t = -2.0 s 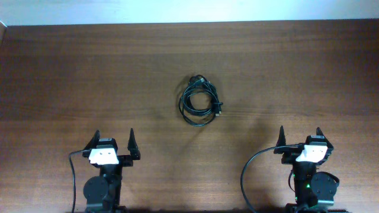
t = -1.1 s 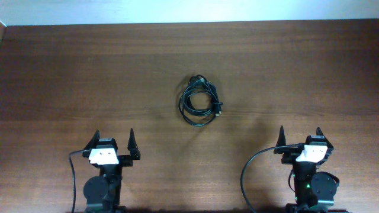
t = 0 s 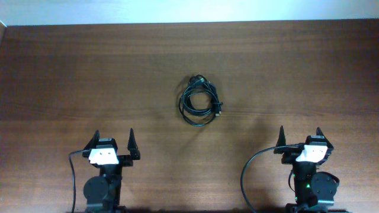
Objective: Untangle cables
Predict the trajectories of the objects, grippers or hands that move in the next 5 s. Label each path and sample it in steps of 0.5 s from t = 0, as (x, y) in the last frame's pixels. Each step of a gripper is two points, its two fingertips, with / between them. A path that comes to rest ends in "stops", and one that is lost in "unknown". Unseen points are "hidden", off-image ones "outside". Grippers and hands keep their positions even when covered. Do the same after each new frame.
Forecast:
black USB cable: (200, 98) (200, 98) (200, 98) (200, 98) (200, 98) (200, 98) (200, 98) (200, 98) (200, 99) (196, 94) (187, 77)
thick black USB cable: (201, 99) (201, 99) (201, 99) (201, 99) (201, 99) (201, 99) (201, 99) (201, 99) (201, 100) (196, 94) (187, 77)
thin black USB cable: (200, 102) (200, 102) (200, 102) (200, 102) (200, 102) (200, 102) (200, 102) (200, 102) (200, 103) (194, 99) (184, 81)
robot's left gripper: (99, 132)/(131, 129) (91, 130)/(124, 126) (100, 132)/(132, 130) (93, 102)/(130, 103) (98, 77)/(134, 78) (160, 51)/(189, 59) (162, 81)/(188, 86) (179, 90)/(197, 106) (183, 99)/(193, 109) (188, 99)/(188, 99) (188, 52)/(188, 52)
robot's right gripper: (283, 127)/(316, 129) (283, 127)/(316, 129) (277, 134)/(308, 135) (296, 128)/(334, 129) (291, 100)/(326, 102) (288, 73)/(325, 74) (289, 76)/(326, 78) (289, 80)/(326, 82) stops

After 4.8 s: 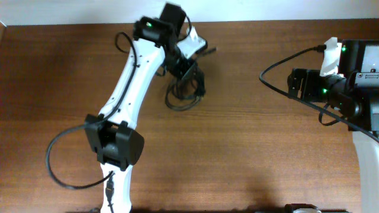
black USB cable: (188, 85) (186, 66) (187, 69) (198, 88) (220, 105) (225, 107) (225, 107) (225, 107) (229, 104) (237, 98) (244, 92)
thick black USB cable: (188, 85) (186, 64) (187, 66) (198, 87) (220, 105) (225, 108) (225, 108) (225, 108) (229, 104) (237, 99) (244, 93)
thin black USB cable: (185, 89) (182, 69) (184, 72) (195, 93) (219, 110) (224, 112) (224, 112) (224, 112) (230, 109) (239, 104) (248, 99)
robot's left gripper: (190, 74)/(190, 74) (185, 39)/(185, 39) (185, 39)/(185, 39) (199, 66)/(199, 66) (222, 107)/(222, 107) (223, 81)/(243, 99) (243, 90)/(250, 112) (242, 93)/(245, 116) (244, 88)/(247, 109) (243, 104)/(243, 104) (253, 73)/(253, 73)
robot's right gripper: (289, 79)/(326, 82) (283, 80)/(317, 81) (237, 86)/(261, 71) (265, 76)/(297, 65) (293, 65)/(331, 60) (290, 68)/(327, 63) (288, 71)/(326, 65) (324, 65)/(366, 71) (318, 66)/(359, 71) (318, 67)/(358, 72) (314, 67)/(353, 72)

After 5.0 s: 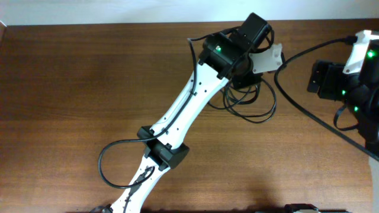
black USB cable: (244, 92) (237, 106) (230, 120) (230, 119) (232, 105) (205, 101) (191, 96) (186, 93) (179, 89) (175, 86) (172, 85)
thick black USB cable: (244, 93) (237, 107) (230, 121) (230, 120) (232, 107) (204, 106) (192, 103) (188, 101) (183, 97) (180, 95) (178, 95)
thin black USB cable: (248, 99) (240, 112) (233, 124) (233, 123) (236, 110) (205, 114) (197, 109) (195, 107) (188, 104) (184, 103) (181, 101)
robot's left gripper: (253, 73)/(253, 73) (242, 98)/(243, 99) (242, 100)/(245, 107) (244, 103)/(244, 103) (244, 95)/(244, 95) (229, 55)/(229, 55) (205, 30)/(205, 30) (183, 20)/(183, 20) (163, 14)/(163, 14) (156, 14)/(156, 14) (156, 17)/(156, 17)
robot's right gripper: (314, 67)/(353, 72) (312, 67)/(351, 71) (312, 67)/(351, 71) (312, 67)/(351, 71) (312, 67)/(350, 72) (310, 67)/(348, 71) (294, 66)/(328, 69) (242, 83)/(269, 70) (201, 104)/(214, 85) (181, 120)/(191, 99) (173, 130)/(182, 109)

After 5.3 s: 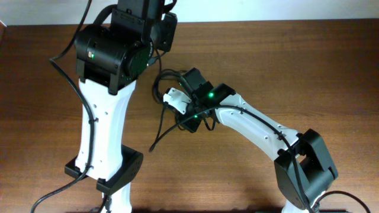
black USB cable: (171, 84) (172, 83) (133, 61) (99, 64) (77, 68) (94, 68) (111, 68) (129, 67) (152, 62) (168, 64) (169, 65)
thick black USB cable: (176, 95) (224, 87) (308, 80) (305, 86) (287, 82) (301, 62) (315, 42) (331, 31) (351, 51) (337, 51) (336, 35)
thin black USB cable: (179, 101) (208, 88) (249, 91) (263, 124) (267, 142) (262, 140) (257, 139) (253, 137) stops
robot's left gripper: (156, 18)/(156, 18) (124, 21)/(124, 21) (29, 27)/(29, 27) outside (15, 29)/(15, 29) (70, 21)/(70, 21) (110, 23)/(110, 23) (139, 29)/(139, 29) (165, 36)/(165, 36) (175, 40)/(175, 40) (175, 40)/(175, 40)
robot's right gripper: (179, 121)/(179, 121) (239, 65)/(239, 65) outside outside (302, 43)/(302, 43) (216, 67)/(216, 66) outside outside outside (363, 45)/outside outside

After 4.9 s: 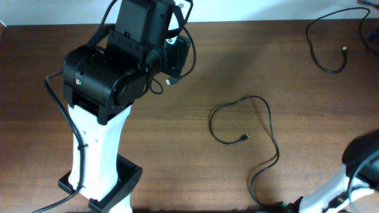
thin black USB cable: (253, 137) (253, 137) (253, 137) (253, 137) (253, 137) (253, 137) (253, 137) (254, 137) (304, 106) (352, 115) (374, 114)
robot's right gripper: (375, 31)/outside (335, 40)/(365, 53) (304, 71)/(331, 73) (275, 87)/(295, 90) (264, 90)/(291, 85) (263, 115)/(288, 115) (262, 121)/(282, 122) (270, 120)/(271, 120) (304, 76)/(304, 76) outside outside

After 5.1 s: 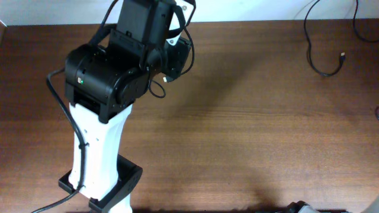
thin black USB cable: (378, 114) (354, 111) (351, 131) (351, 141) (352, 139) (352, 139) (351, 138) (348, 137) (354, 129) (366, 118) (370, 120)
robot's right gripper: outside outside outside outside outside (339, 121)/(359, 149) (343, 135)/(334, 157) (331, 148)/(331, 148) (373, 104)/(373, 104) (378, 93)/(378, 93) (374, 103)/(374, 103)

